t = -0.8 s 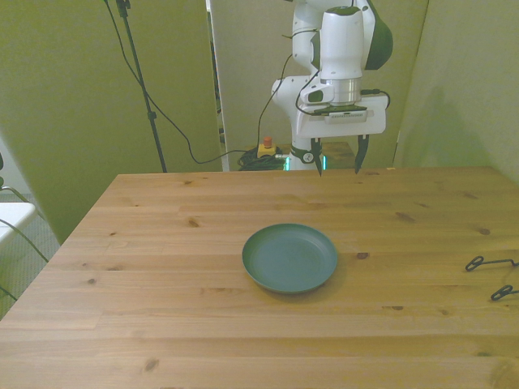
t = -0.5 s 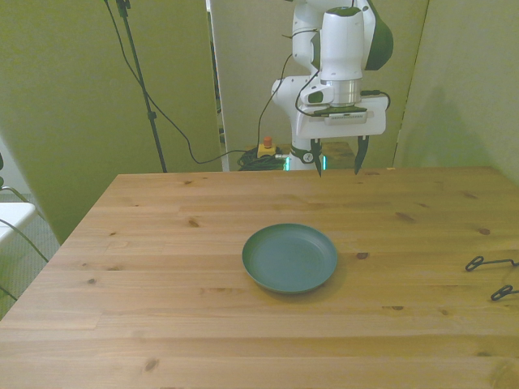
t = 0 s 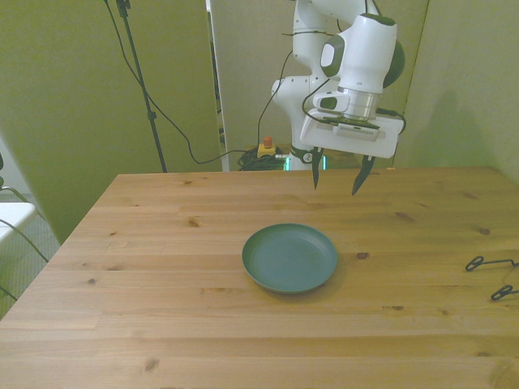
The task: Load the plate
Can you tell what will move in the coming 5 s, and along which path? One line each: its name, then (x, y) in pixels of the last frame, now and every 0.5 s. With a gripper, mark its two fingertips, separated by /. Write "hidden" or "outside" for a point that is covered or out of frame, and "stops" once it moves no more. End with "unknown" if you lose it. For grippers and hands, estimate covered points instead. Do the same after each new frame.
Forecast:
green plate: (289, 259) (289, 259) (289, 259) (289, 259) (289, 259) (285, 256) (282, 245) (298, 234) (322, 218) (346, 201) (392, 191)
robot gripper: (315, 189)/(353, 195) (306, 215)/(344, 225) (299, 237)/(337, 250) (298, 241)/(334, 254) (303, 243)/(331, 253) (311, 247)/(326, 251) (319, 249)/(326, 250) (335, 238)/(340, 239) (360, 209)/(364, 211) (384, 181)/(388, 183) (428, 162)/(431, 163)

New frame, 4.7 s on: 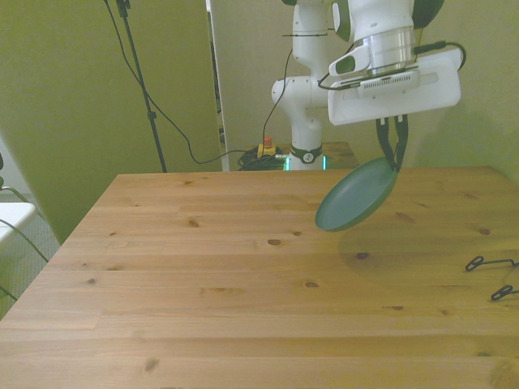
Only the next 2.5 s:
green plate: (356, 194) (416, 189) (476, 183) (496, 194) (507, 209) (517, 223)
robot gripper: (394, 170)/(398, 172) (451, 157)/(453, 157) (508, 143)/(508, 142) (517, 159)/(517, 158) (517, 183)/(517, 181) (517, 208)/(517, 205)

